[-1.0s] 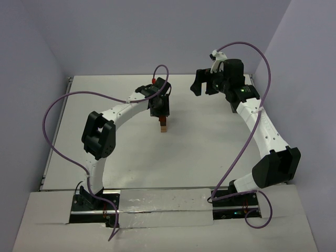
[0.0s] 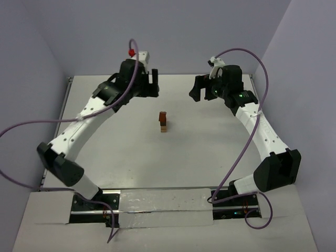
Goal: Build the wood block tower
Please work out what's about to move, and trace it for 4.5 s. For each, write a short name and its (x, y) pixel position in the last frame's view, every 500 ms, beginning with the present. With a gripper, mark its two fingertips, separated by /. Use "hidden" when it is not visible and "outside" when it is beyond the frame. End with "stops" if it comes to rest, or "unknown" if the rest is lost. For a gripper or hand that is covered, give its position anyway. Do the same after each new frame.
robot's left gripper: (141, 88)/(158, 90) (131, 117)/(142, 118) (142, 119)/(150, 120) (146, 120)/(156, 121) (148, 119)/(157, 120) (149, 118)/(157, 119) (150, 119)/(158, 119) (151, 119)/(160, 120) (150, 119)/(159, 120) (132, 113)/(146, 113)
robot's right gripper: (190, 93)/(205, 89) (180, 106)/(188, 104) (174, 110)/(180, 108) (168, 114)/(176, 112) (168, 115)/(176, 113) (167, 115)/(175, 113) (167, 115)/(175, 113) (167, 115)/(175, 113) (167, 115)/(176, 112) (178, 112)/(191, 108)

